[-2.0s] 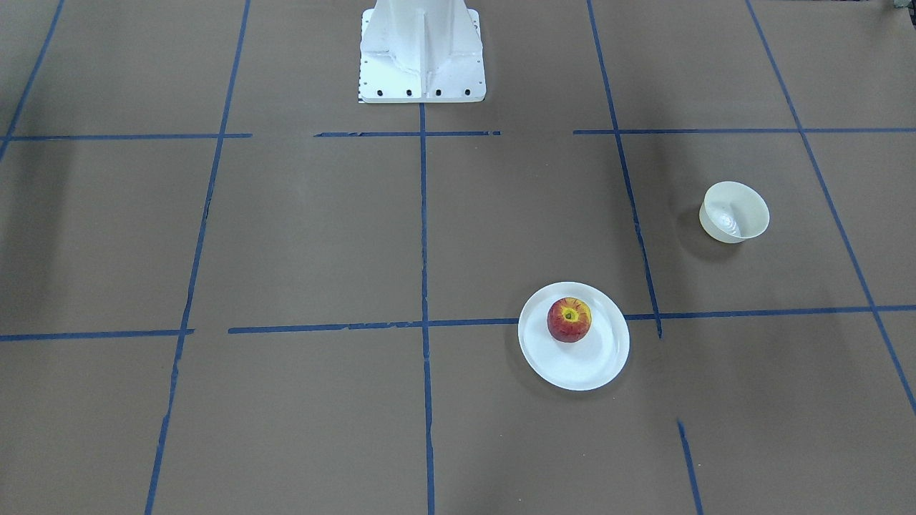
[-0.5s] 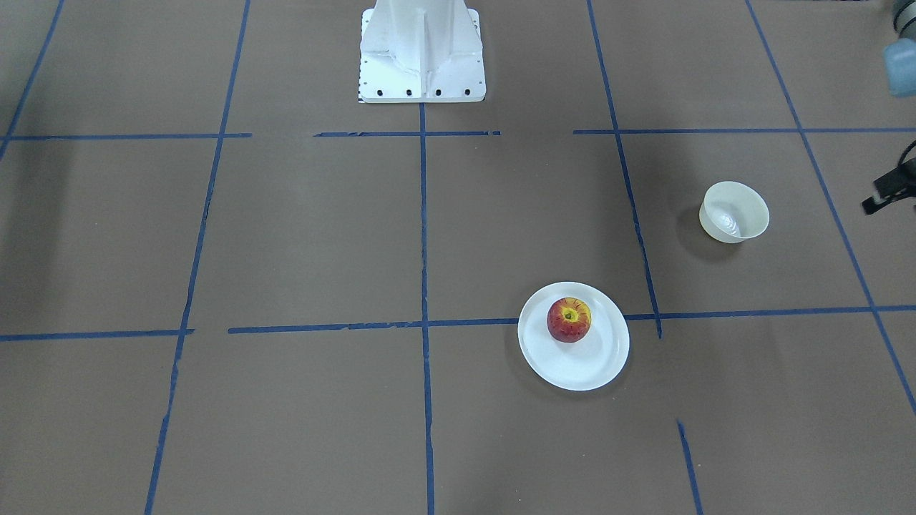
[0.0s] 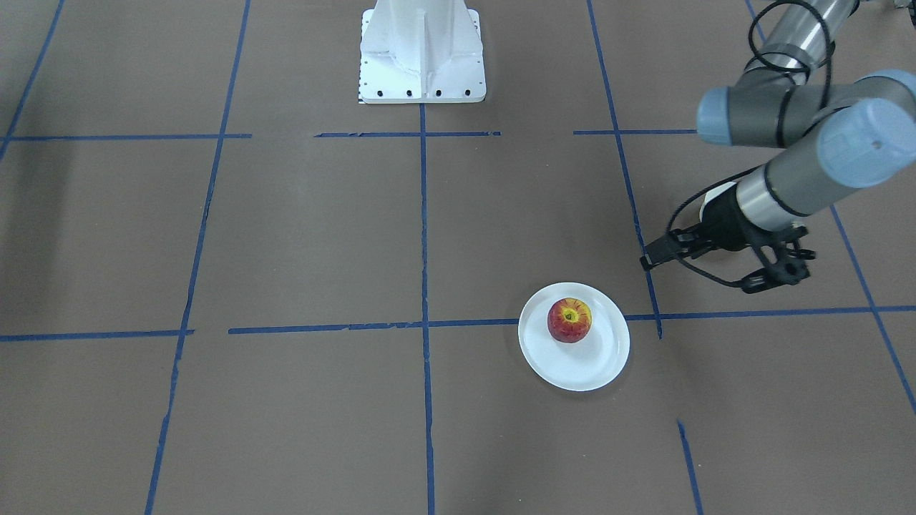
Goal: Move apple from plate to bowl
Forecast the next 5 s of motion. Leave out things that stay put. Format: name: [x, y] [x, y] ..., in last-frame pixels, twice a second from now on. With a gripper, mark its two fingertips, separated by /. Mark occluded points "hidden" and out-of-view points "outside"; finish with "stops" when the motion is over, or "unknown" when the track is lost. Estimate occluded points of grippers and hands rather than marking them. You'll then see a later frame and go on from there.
red apple: [570, 319] [570, 319] [570, 319] [572, 319] [576, 320] [579, 320] [617, 289] [684, 231] [729, 198] [733, 206] [732, 209]
robot's left gripper: [687, 255]/[643, 264] [612, 275]/[565, 291] [598, 295]/[551, 312] [596, 304]/[549, 321] [597, 307]/[550, 324] [606, 318]/[561, 334] [599, 315]/[563, 328] [685, 241]/[646, 249] [752, 202]/[714, 207] [749, 217]/[715, 221] [753, 212]/[711, 217]

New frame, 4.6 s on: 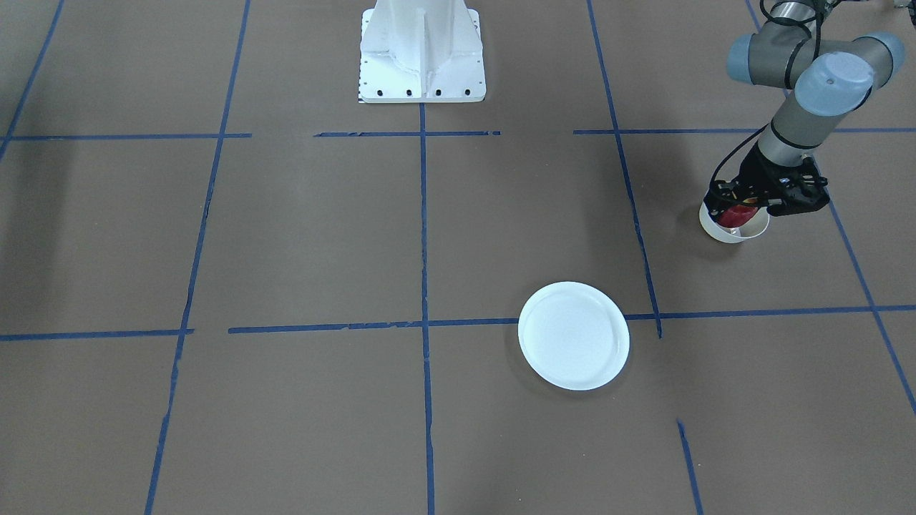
robot's left gripper: [747, 217]/[713, 221] [758, 206]/[714, 211] [828, 131]/[776, 133] outside outside outside stops

